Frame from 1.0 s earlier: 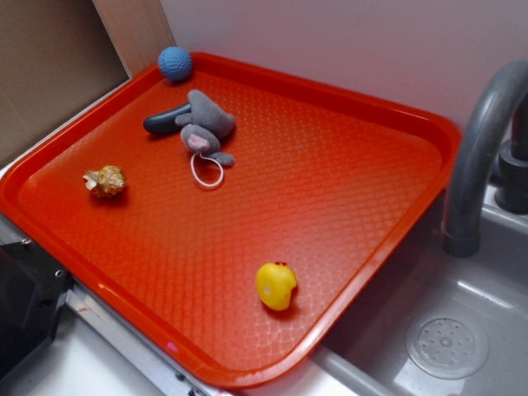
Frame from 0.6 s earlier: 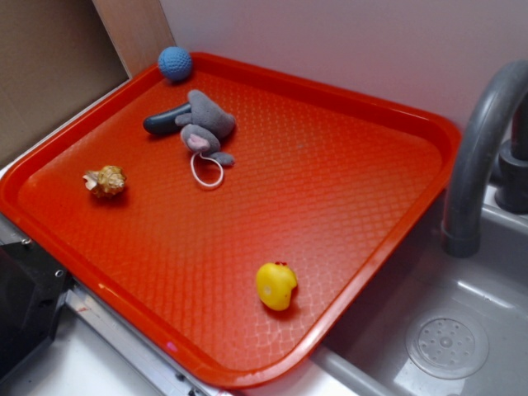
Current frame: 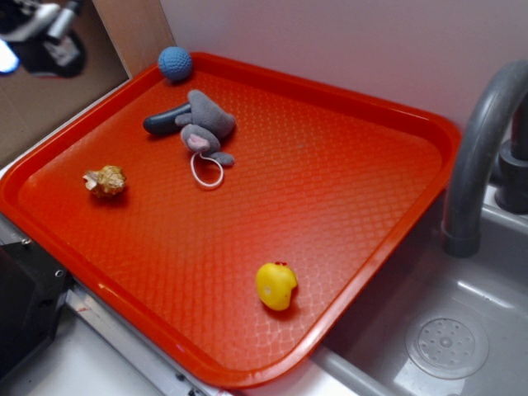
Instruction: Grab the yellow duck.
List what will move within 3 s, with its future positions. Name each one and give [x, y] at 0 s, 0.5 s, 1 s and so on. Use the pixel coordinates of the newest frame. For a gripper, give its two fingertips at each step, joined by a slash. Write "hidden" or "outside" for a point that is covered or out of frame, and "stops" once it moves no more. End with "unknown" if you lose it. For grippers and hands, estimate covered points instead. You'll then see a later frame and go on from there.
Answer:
yellow rubber duck: [276, 285] [276, 285] [276, 285] [283, 292] [286, 295] [237, 255] [208, 230]
robot's right gripper: [21, 63]/[71, 64] [143, 141]/[203, 145] [228, 229]/[284, 254] [266, 273]/[321, 306] [281, 286]/[330, 318] [264, 286]/[303, 313] [161, 147]/[198, 164]

